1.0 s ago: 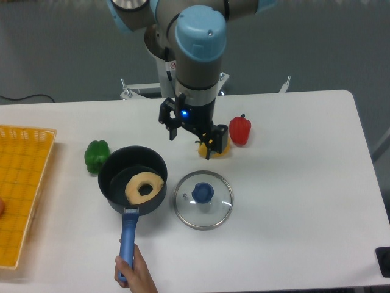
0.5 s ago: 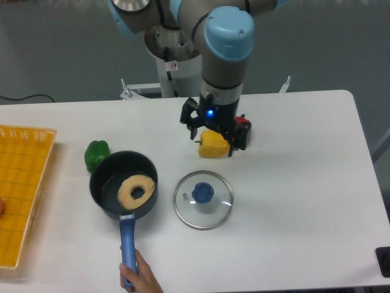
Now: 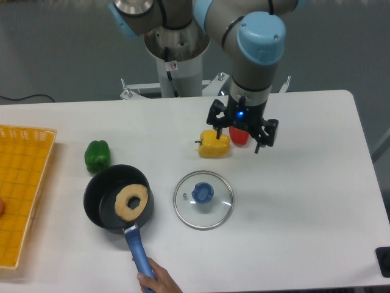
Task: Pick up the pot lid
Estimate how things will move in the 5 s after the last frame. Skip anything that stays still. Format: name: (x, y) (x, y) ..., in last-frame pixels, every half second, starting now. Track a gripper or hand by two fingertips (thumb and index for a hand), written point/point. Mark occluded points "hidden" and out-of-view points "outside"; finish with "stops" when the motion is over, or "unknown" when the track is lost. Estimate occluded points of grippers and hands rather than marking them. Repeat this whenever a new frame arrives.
black pot with blue handle: (122, 209) (127, 211) (132, 210) stops
tan donut: (132, 203) (137, 204) (141, 202) stops
human hand: (139, 276)/(148, 259) (149, 274)/(157, 258) (158, 268)/(166, 254) (163, 266)/(171, 253) outside outside outside outside outside outside outside
gripper: (255, 149)/(220, 137) (279, 155)/(246, 140) (281, 164)/(250, 147) (254, 180)/(225, 163) (228, 193)/(201, 177) (224, 196)/(195, 182) (220, 200)/(191, 185) (219, 200)/(191, 186) (219, 201)/(191, 187) (219, 202)/(191, 188) (215, 201)/(194, 190)

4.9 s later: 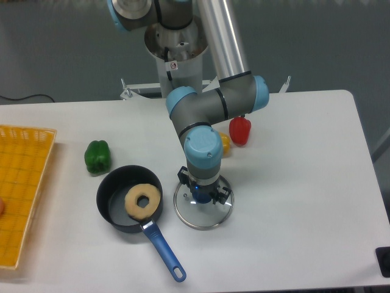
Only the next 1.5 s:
glass lid with blue knob: (204, 200) (205, 201) (210, 203) (216, 199)
gripper: (215, 201)/(194, 190) (214, 200)/(196, 191) (219, 204)/(200, 195) (226, 198)/(209, 187)

